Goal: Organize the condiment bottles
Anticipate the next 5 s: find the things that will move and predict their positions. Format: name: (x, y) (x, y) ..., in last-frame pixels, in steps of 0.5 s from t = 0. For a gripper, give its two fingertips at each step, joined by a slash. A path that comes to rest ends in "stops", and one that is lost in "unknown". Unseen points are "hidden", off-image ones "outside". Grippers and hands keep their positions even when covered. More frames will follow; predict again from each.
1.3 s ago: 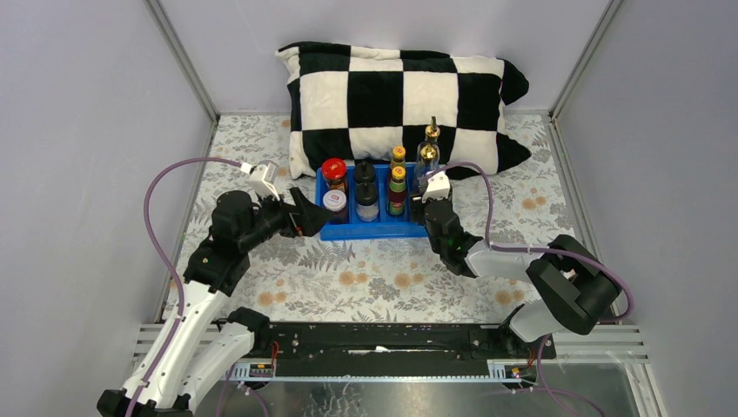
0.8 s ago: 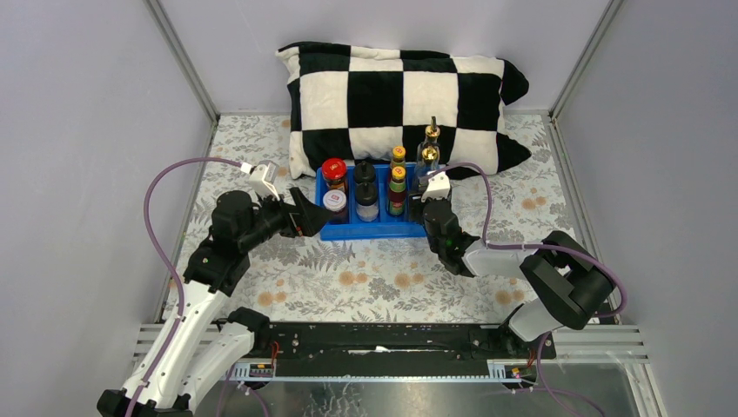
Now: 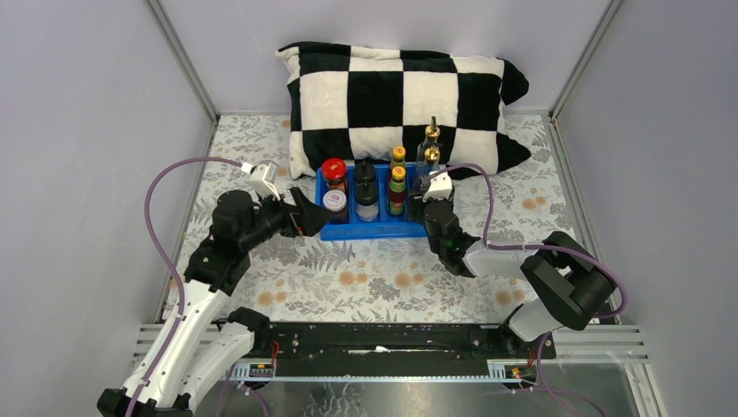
right gripper: (412, 196)/(435, 194) (416, 194)/(436, 190) (427, 194)/(440, 189) (436, 208)/(442, 198) (441, 226)/(441, 212) (439, 232)/(435, 214) (441, 231)/(435, 211) (442, 238)/(431, 214) stops

